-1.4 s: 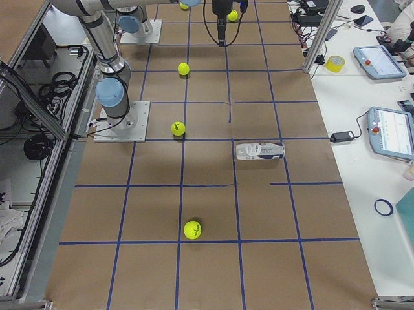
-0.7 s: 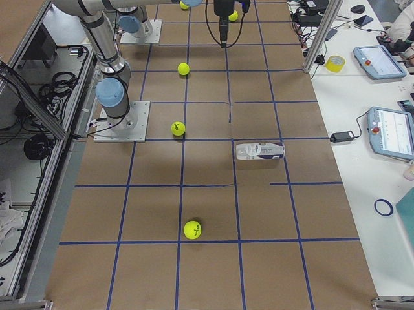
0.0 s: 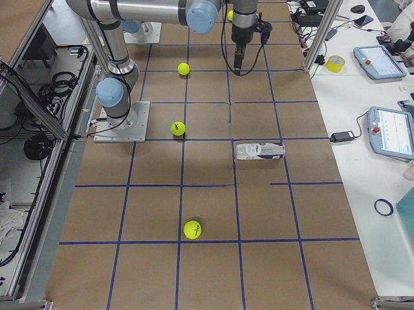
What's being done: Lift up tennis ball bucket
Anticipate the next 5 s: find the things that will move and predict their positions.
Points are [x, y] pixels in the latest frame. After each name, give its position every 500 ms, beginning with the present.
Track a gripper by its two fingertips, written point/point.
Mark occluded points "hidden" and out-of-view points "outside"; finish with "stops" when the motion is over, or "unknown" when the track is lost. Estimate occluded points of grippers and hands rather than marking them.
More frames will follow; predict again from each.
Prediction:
clear tennis ball can: [260, 151] [260, 151] [260, 151] [260, 151] [260, 151] [260, 151] [260, 151] [260, 150] [259, 141] [256, 113] [253, 91]
robot's right gripper: [241, 60]/[237, 74] [272, 103]/[273, 119] [285, 128]/[290, 144] [281, 135]/[287, 151] [279, 139]/[283, 155] [275, 142]/[277, 158] [277, 145]/[279, 160] [276, 146]/[278, 160] [279, 140]/[281, 152] [275, 106]/[279, 117] [263, 78]/[271, 87]

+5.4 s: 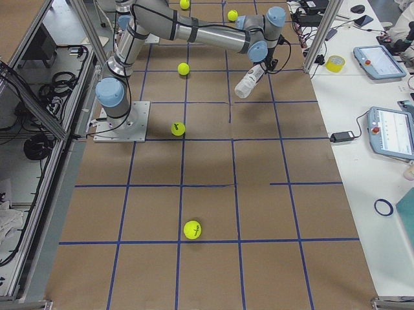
clear tennis ball can: [250, 81] [242, 71] [235, 61] [232, 60] stops
robot's left gripper: outside outside outside outside outside outside outside [229, 5]/[231, 11] [232, 23]/[234, 27] [231, 39]/[233, 39] [232, 48]/[233, 47]
robot's right gripper: [255, 67]/[266, 73] [240, 52]/[252, 55] [228, 48]/[239, 49] [225, 47]/[237, 48] [227, 46]/[241, 47] [241, 50]/[257, 53] [235, 42]/[251, 50] [233, 38]/[244, 50] [230, 29]/[234, 42] [232, 29]/[235, 43] [234, 33]/[237, 45]

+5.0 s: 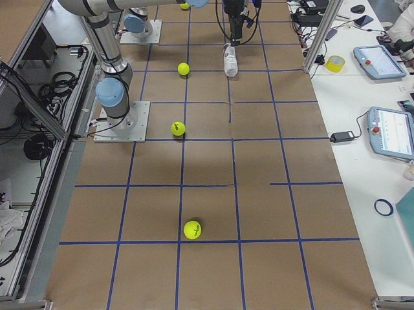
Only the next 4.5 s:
clear tennis ball can: [230, 60] [231, 60] [234, 54] [240, 39] [245, 39] [248, 39] stops
robot's left gripper: [231, 47]/[233, 46] [234, 50]/[236, 48] [239, 42]/[239, 42] [245, 26]/[245, 26] [250, 21]/[250, 21] [251, 31]/[251, 32] [250, 35]/[250, 36] [251, 24]/[251, 33] [245, 4]/[244, 14] outside/[224, 5]

